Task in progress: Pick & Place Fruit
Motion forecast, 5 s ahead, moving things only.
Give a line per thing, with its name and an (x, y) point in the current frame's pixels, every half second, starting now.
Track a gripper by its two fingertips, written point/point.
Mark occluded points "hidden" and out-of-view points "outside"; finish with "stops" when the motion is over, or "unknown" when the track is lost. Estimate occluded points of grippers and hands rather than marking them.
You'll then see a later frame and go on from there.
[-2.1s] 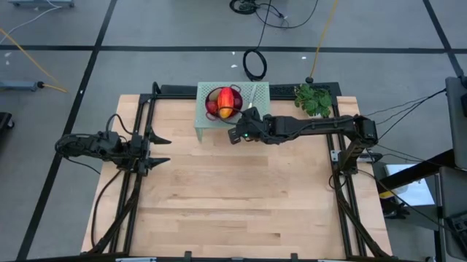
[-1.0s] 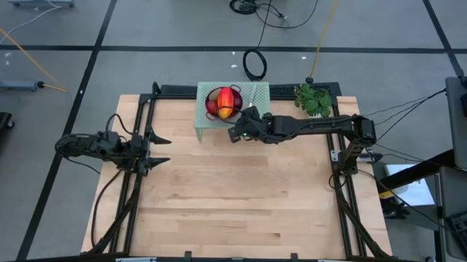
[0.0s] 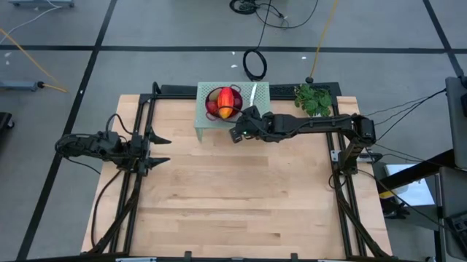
robot's right gripper: (244, 122)/(244, 122) (244, 121)/(244, 121) (244, 122)/(244, 122) (248, 123)/(248, 123) (250, 122)/(250, 122) (251, 122)/(251, 122) (259, 116)/(259, 116) (272, 108)/(272, 108) (277, 116)/(277, 116) (273, 134)/(273, 134) (285, 145)/(285, 145)

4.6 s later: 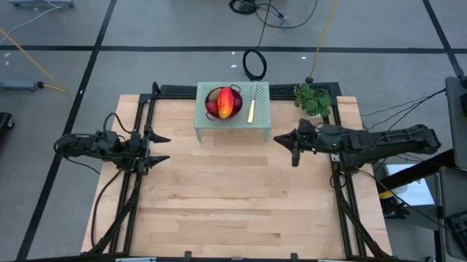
robot's left gripper: (171, 141)/(170, 157) (171, 141)/(170, 157) (171, 144)/(168, 160) (173, 147)/(170, 163) (181, 153)/(178, 168) stops
robot's right gripper: (274, 137)/(274, 137) (288, 144)/(288, 144) (297, 147)/(297, 147) (297, 152)/(297, 152) (296, 153)/(296, 153) (291, 157)/(291, 157) stops

